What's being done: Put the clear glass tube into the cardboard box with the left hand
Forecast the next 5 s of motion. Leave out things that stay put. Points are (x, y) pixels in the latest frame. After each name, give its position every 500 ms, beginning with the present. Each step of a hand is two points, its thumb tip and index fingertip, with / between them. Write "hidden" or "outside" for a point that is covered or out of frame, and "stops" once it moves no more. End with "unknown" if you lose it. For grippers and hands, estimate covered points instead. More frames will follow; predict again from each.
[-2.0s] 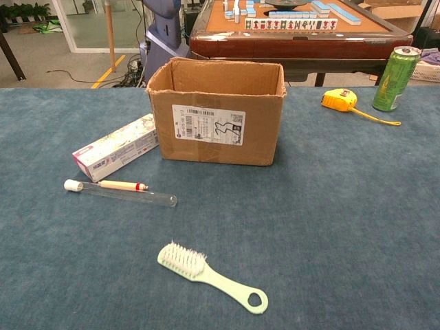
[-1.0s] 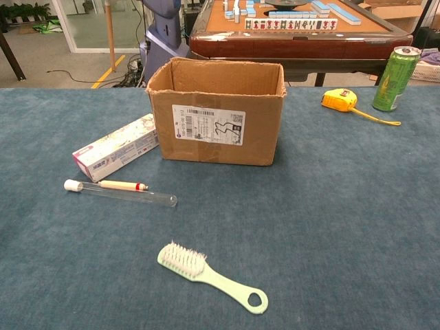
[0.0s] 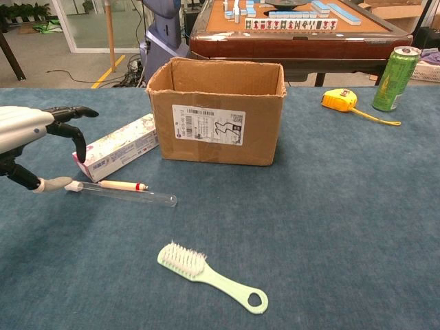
clear glass tube with white cap: (120, 193) (120, 193) (120, 193) (120, 193) (120, 193) (120, 193) (120, 193) (119, 194) (117, 193) (113, 189) (106, 177)
left robot hand: (71, 180)/(82, 162) (89, 186)/(104, 163) (99, 190)/(114, 168) (105, 198)/(119, 177) (108, 200)/(122, 182) (111, 200)/(123, 183) (111, 200)/(118, 185) (107, 201)/(113, 187) (105, 201)/(108, 186) (104, 197)/(104, 183) (96, 187)/(96, 172)

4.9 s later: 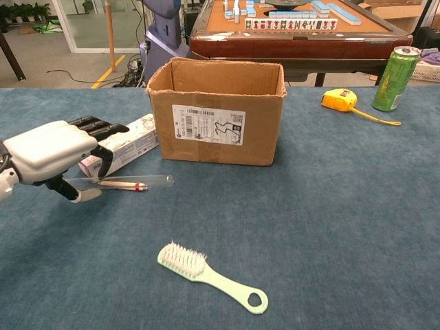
clear glass tube with white cap: (110, 182) (91, 158) (87, 123) (113, 95) (147, 80) (180, 81) (196, 82) (201, 79) (206, 76) hidden hidden
left robot hand: (100, 192)/(100, 177) (80, 167)/(79, 152) (76, 134)/(75, 118) (101, 106)/(101, 91) (135, 89)/(134, 75) (167, 89)/(166, 75) (185, 90)/(183, 77) (190, 87)/(188, 75) (194, 84)/(194, 70) (189, 81)/(203, 61) (157, 81)/(178, 54)

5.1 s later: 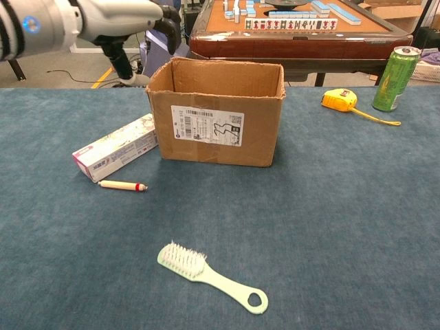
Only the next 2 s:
left robot hand: (149, 81)/(172, 53) (63, 107)/(89, 74) (0, 131)/(10, 97) outside outside

